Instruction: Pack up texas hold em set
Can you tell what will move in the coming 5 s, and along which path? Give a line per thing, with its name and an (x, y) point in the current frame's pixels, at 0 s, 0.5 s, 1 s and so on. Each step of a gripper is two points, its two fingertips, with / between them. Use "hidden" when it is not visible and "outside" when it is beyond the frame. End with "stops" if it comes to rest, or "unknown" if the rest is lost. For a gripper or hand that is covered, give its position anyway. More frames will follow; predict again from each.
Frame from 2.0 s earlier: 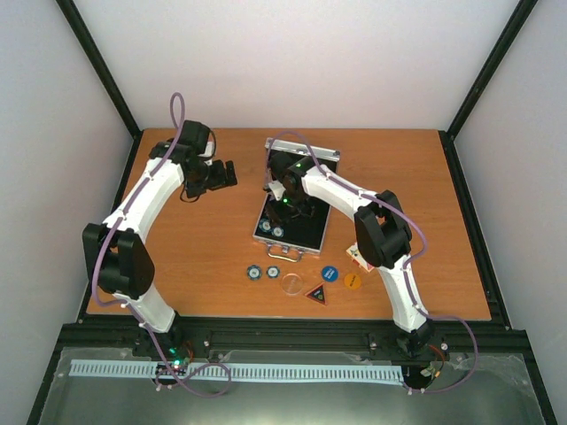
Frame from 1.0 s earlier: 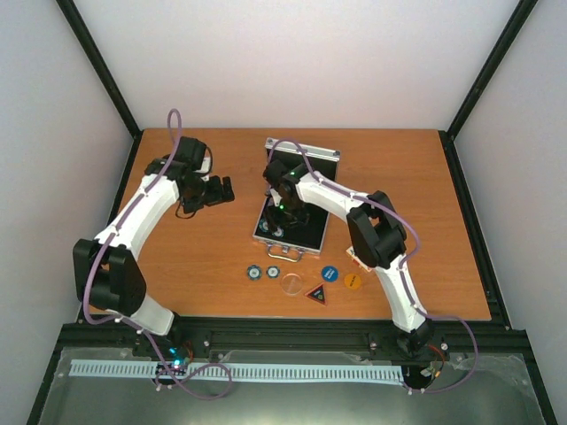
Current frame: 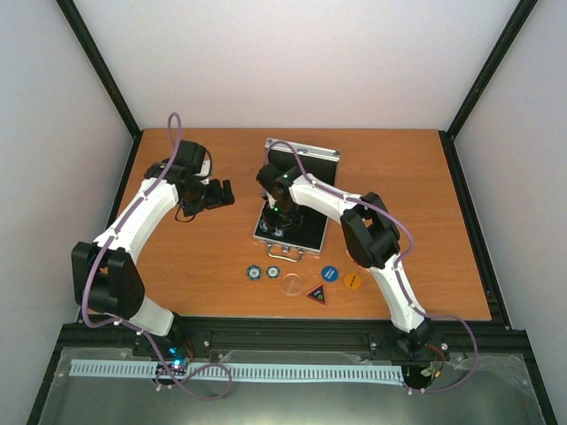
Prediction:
robot's right gripper: (271, 233)/(284, 229) (272, 232)/(282, 229) (273, 230)/(281, 228) (271, 232)/(289, 226) (276, 233)/(295, 226) (273, 233)/(291, 226) (273, 232)/(290, 225) (276, 232)/(281, 230) (278, 232)/(294, 225) stops

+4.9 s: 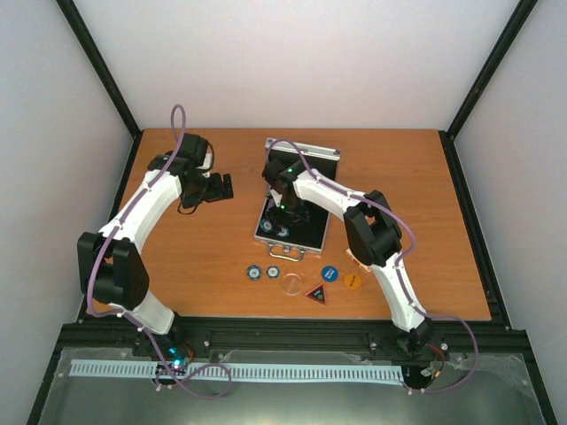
blue-green chip stack: (267, 226) (264, 225) (266, 223) (267, 223) (268, 223) (268, 223) (265, 223) (263, 223) (259, 222) stops
blue-white chip stack: (283, 232) (281, 232) (283, 230) (284, 230) (284, 229) (284, 230) (281, 230) (277, 232) (273, 232) stops
robot's left gripper: (201, 201)/(232, 193) (201, 201)/(232, 194) (202, 202)/(233, 195) (202, 201)/(233, 195) (203, 201)/(234, 195) (203, 204)/(234, 198) (203, 205)/(234, 199) (204, 208)/(234, 202) (204, 212)/(234, 206) (203, 223)/(233, 217) (202, 230)/(232, 225)
robot's right gripper: (276, 233)/(294, 226) (275, 236)/(293, 228) (281, 232)/(298, 223) (293, 229)/(309, 220) (283, 223)/(301, 216) (279, 232)/(295, 226) (281, 231)/(286, 229) (282, 230)/(282, 230) (277, 231)/(277, 230) (273, 229)/(273, 229) (269, 226)/(269, 226)

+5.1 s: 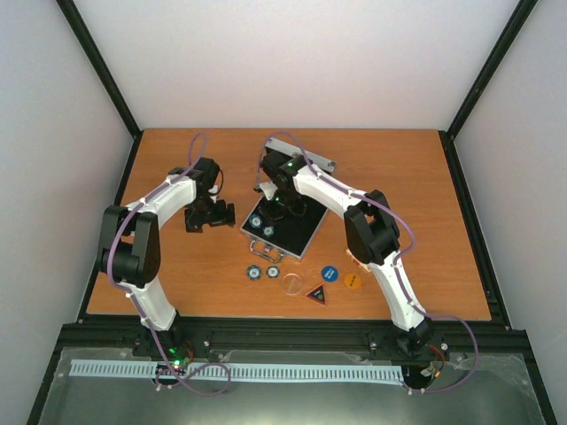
robot's left gripper: (202, 231)/(232, 225) (203, 231)/(233, 226) (206, 233)/(235, 227) (210, 232)/(238, 225) (215, 231)/(243, 225) (217, 231)/(245, 225) (217, 231)/(245, 225) (217, 231)/(246, 224) (223, 229)/(251, 222) stops
robot's right gripper: (267, 226)/(267, 226) (263, 228)/(274, 224) (263, 230)/(281, 224) (262, 234)/(280, 230) (261, 235)/(279, 231) (259, 236)/(275, 234) (249, 230)/(263, 228) (263, 230)/(280, 226) (279, 230)/(297, 225) (275, 224)/(292, 219) (266, 236)/(282, 232)

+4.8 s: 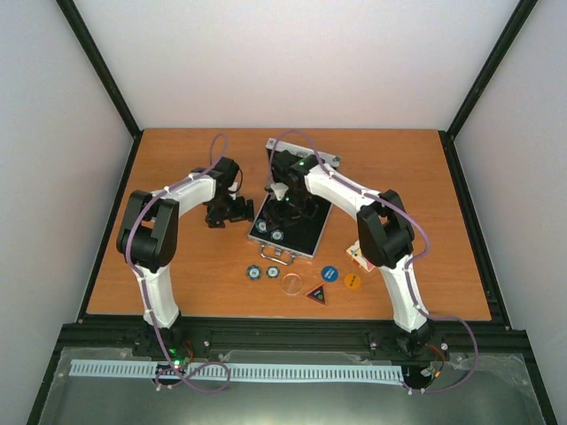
aluminum poker case: (294, 200) (295, 199) (296, 199) (300, 193) (301, 190) (302, 189) (303, 189) (303, 188) stops
blue-green chip stack: (261, 226) (261, 225) (261, 224) (264, 219) (266, 216) stops
blue-white chip stack: (276, 235) (277, 234) (278, 234) (280, 227) (282, 222) (284, 220) stops
purple poker chips: (269, 207) (269, 207) (269, 206) hidden hidden hidden hidden hidden hidden (273, 195) (273, 195)
robot's right gripper: (267, 230)/(284, 226) (269, 241)/(286, 237) (269, 240)/(285, 237) (270, 232)/(286, 232) (270, 222)/(288, 222) (276, 219)/(294, 217) (279, 222)/(298, 218) (276, 221)/(295, 215) (279, 225)/(299, 218) (277, 224)/(299, 216) (279, 223)/(294, 217)

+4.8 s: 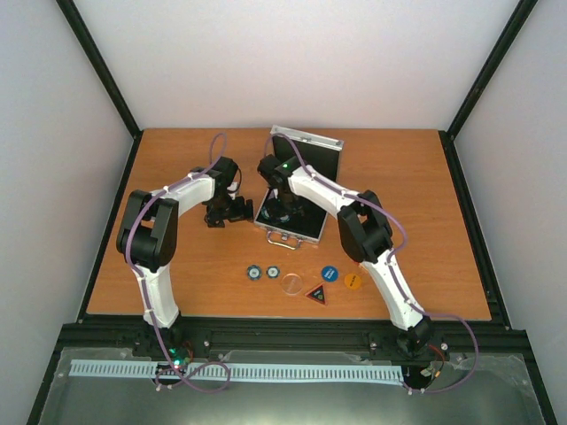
robot's right gripper: (277, 223)/(298, 214) (281, 222)/(290, 218) (285, 221)/(289, 219) (284, 220)/(299, 213) (279, 217)/(296, 210) (277, 213)/(293, 207) (279, 215)/(295, 209) (278, 217)/(297, 210) (279, 216)/(296, 210) (286, 218)/(296, 215) (294, 226)/(304, 222)

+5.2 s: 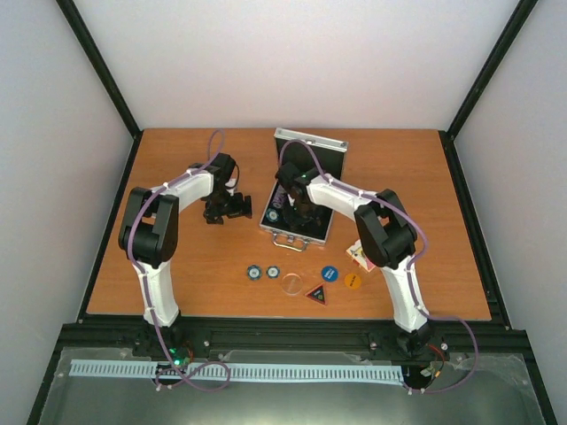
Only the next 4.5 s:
robot's right gripper: (293, 227)/(309, 220) (281, 219)/(300, 212) (285, 220)/(296, 216) (284, 223)/(302, 218) (290, 220)/(299, 217) (294, 218)/(298, 217) (294, 218)/(294, 218) (288, 215)/(292, 213) (286, 222)/(302, 219) (281, 219)/(297, 218)

